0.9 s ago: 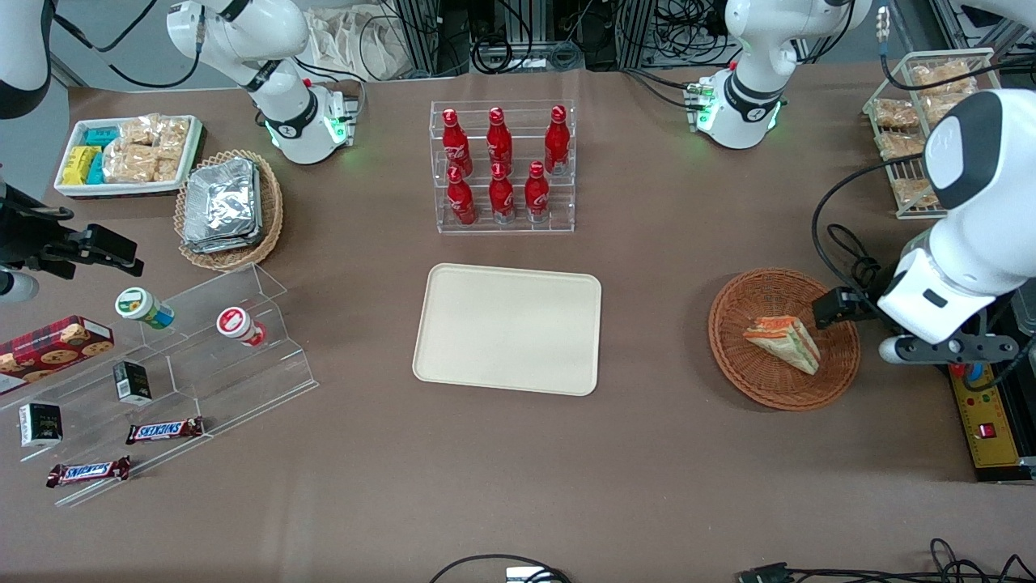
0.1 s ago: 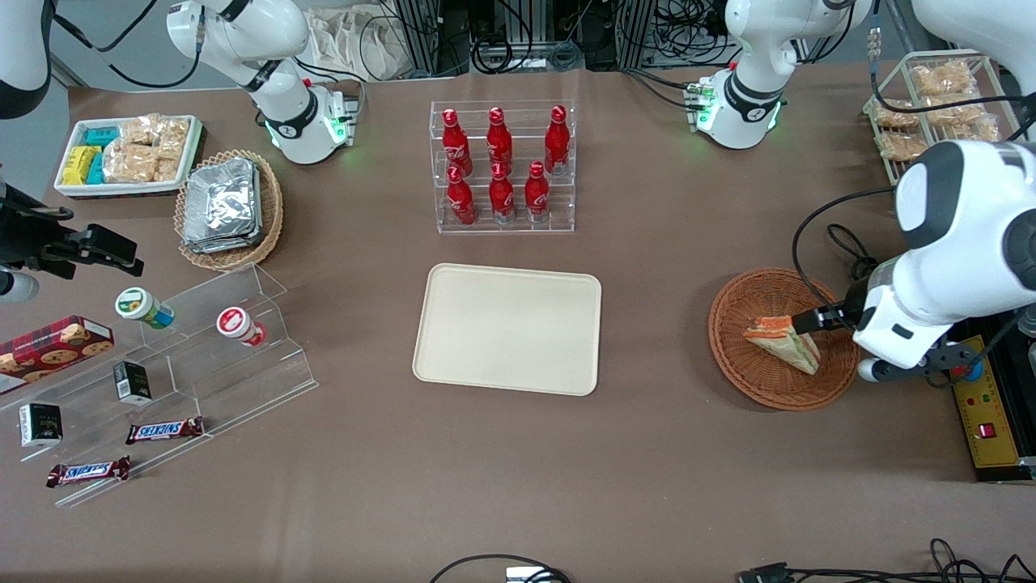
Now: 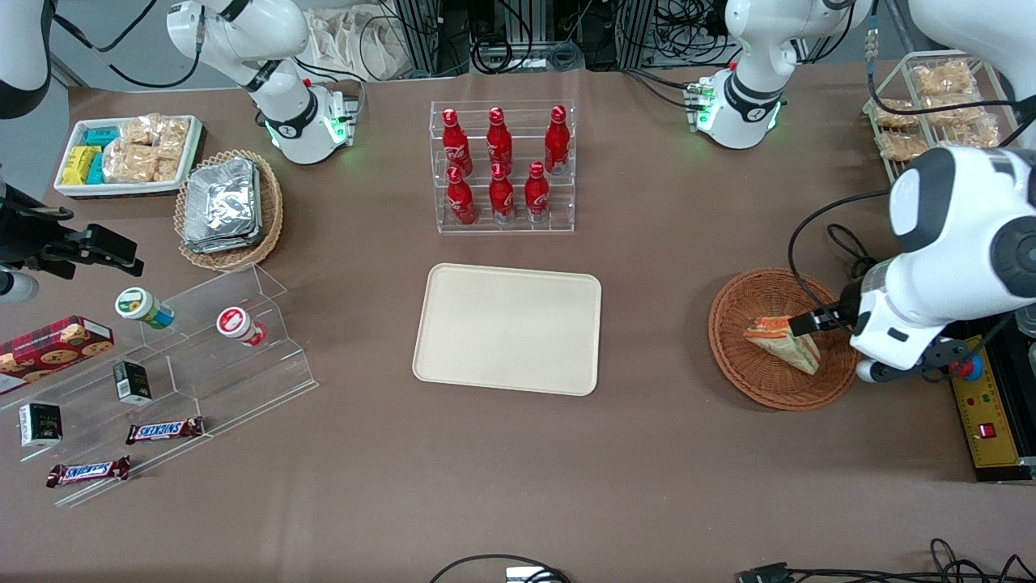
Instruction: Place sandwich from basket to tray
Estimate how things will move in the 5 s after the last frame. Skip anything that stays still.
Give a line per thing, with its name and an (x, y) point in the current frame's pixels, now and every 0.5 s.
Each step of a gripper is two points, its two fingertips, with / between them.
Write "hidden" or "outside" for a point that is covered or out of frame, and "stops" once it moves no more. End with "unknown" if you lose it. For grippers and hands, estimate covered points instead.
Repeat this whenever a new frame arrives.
wrapped triangular sandwich: (785, 342) (785, 342) (785, 342) (785, 337) (783, 332) (716, 332) hidden hidden hidden hidden (565, 340)
gripper: (797, 327)/(848, 310) (785, 346)/(820, 315) (773, 350)/(800, 316) (783, 348)/(803, 323) (791, 338)/(802, 329) (725, 329)/(735, 326) (589, 323)/(598, 323) (569, 332)/(577, 333) (570, 331)/(578, 333) (568, 337)/(578, 337) (561, 342)/(603, 344)

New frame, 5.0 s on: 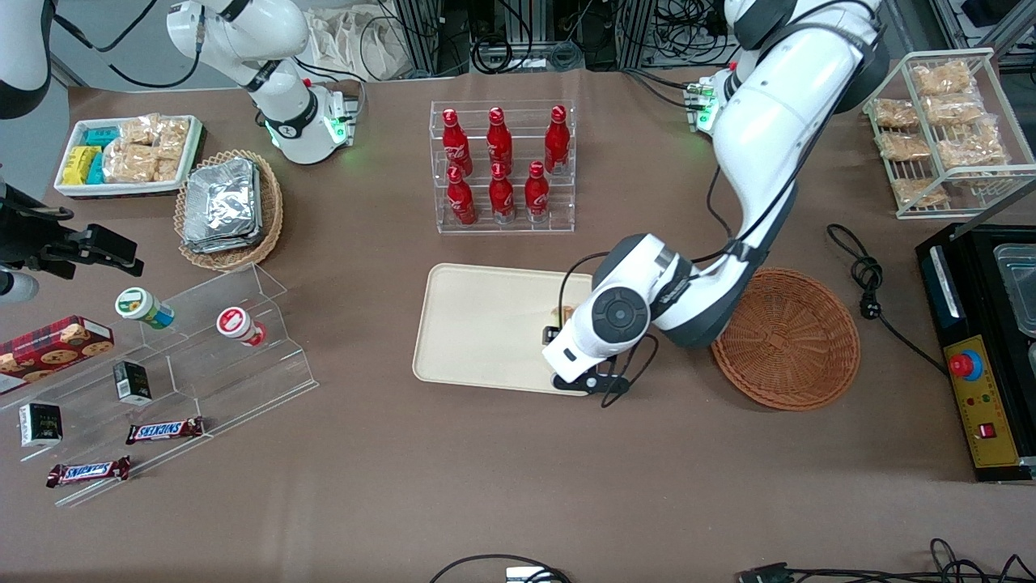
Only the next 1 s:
gripper: (560, 342)/(599, 344) (614, 336)/(663, 334) (711, 316)/(765, 310)

